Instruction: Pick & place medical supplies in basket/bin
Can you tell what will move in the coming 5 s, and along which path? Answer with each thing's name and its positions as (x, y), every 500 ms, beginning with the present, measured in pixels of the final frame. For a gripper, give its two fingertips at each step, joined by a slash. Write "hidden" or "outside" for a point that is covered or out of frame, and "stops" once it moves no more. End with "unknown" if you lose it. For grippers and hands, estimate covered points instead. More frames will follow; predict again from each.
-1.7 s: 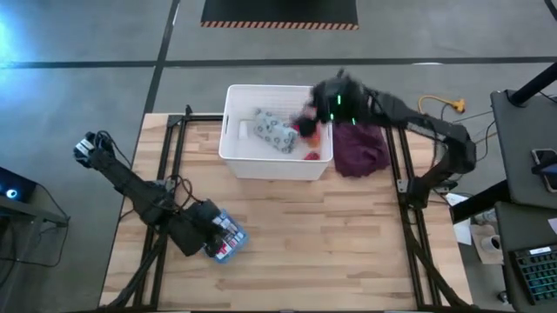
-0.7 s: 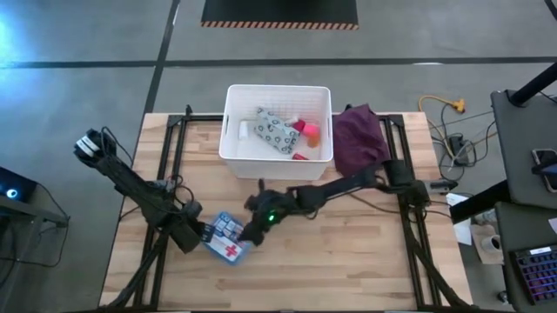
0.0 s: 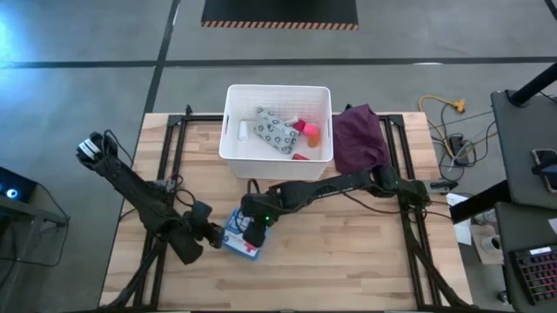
blue first aid kit box: (244, 235) (244, 235) (244, 237) (247, 245) (250, 238) (252, 230) (257, 235) (259, 236) (263, 236) (269, 236) (273, 234)
robot's left gripper: (221, 228)/(224, 230) (214, 240)/(217, 241) (219, 253)/(222, 254) (227, 246)/(230, 247) (229, 242)/(232, 243) (228, 248)/(231, 249) (234, 238)/(237, 239) (235, 239)/(238, 239) (239, 234)/(242, 234) (248, 236)/(251, 236) (258, 221)/(261, 223)
robot's right gripper: (251, 231)/(255, 224) (260, 225)/(263, 220) (266, 224)/(266, 224) (271, 242)/(271, 242) (268, 218)/(268, 218) (271, 226)/(271, 226) (271, 236)/(271, 236) (283, 218)/(283, 218) (283, 224)/(283, 224) (289, 228)/(289, 228) (292, 227)/(292, 227)

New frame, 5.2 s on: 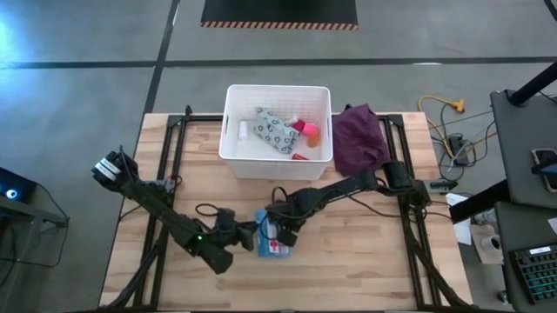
blue first aid kit box: (273, 232) (272, 231) (272, 229) (273, 227) (273, 227) (272, 227) (272, 227) (273, 227) (273, 227) (272, 226) (273, 221)
robot's left gripper: (258, 220)/(261, 221) (258, 218)/(261, 219) (261, 214)/(264, 214) (266, 212)/(269, 214) (264, 219)/(268, 221) (258, 213)/(267, 220) (261, 219)/(274, 229) (264, 219)/(278, 225) (265, 222)/(279, 228) (261, 221)/(275, 227) (262, 224)/(270, 227)
robot's right gripper: (292, 226)/(292, 226) (286, 218)/(287, 215) (281, 203)/(284, 191) (289, 204)/(292, 191) (291, 206)/(295, 194) (312, 207)/(322, 194) (330, 217)/(342, 204) (335, 215)/(345, 199) (333, 222)/(344, 207) (324, 230)/(335, 215) (324, 229)/(335, 215)

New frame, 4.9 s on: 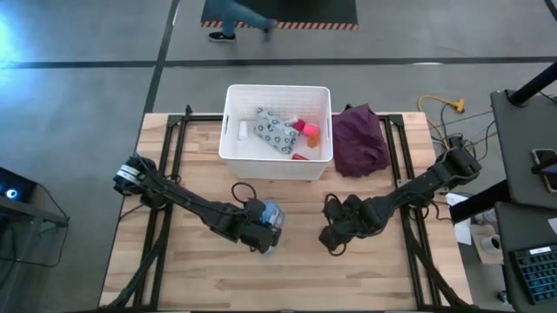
blue first aid kit box: (272, 226) (281, 201) (252, 104) (254, 131) (254, 141) stops
robot's left gripper: (262, 224)/(270, 227) (274, 202)/(282, 208) (245, 103)/(254, 106) (243, 121)/(259, 125) (258, 126)/(274, 136) (263, 176)/(278, 191) (278, 179)/(288, 195) (247, 169)/(248, 182) (224, 159)/(220, 173) (212, 165)/(208, 179) (215, 160)/(214, 171)
robot's right gripper: (324, 229)/(335, 215) (324, 228)/(335, 213) (323, 228)/(333, 213) (329, 230)/(338, 214) (327, 230)/(337, 215) (305, 223)/(311, 203) (343, 212)/(347, 193) (378, 210)/(370, 193) (363, 196)/(357, 181) (374, 189)/(366, 173) (364, 192)/(358, 177)

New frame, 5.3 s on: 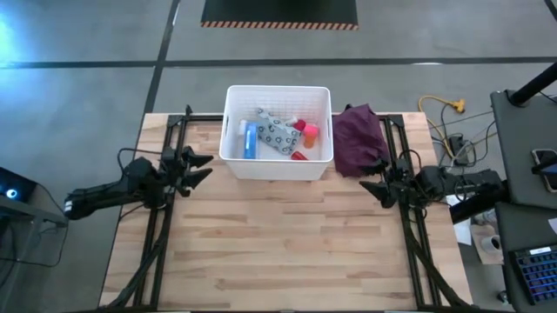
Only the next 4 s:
robot's left gripper: (215, 159)/(215, 170) (219, 162)/(219, 173) (221, 176)/(220, 188) (222, 180)/(219, 192) (224, 183)/(222, 195) (226, 186)/(225, 197) stops
robot's right gripper: (359, 183)/(356, 169) (352, 176)/(355, 162) (350, 178)/(354, 161) (353, 175)/(357, 159) stops

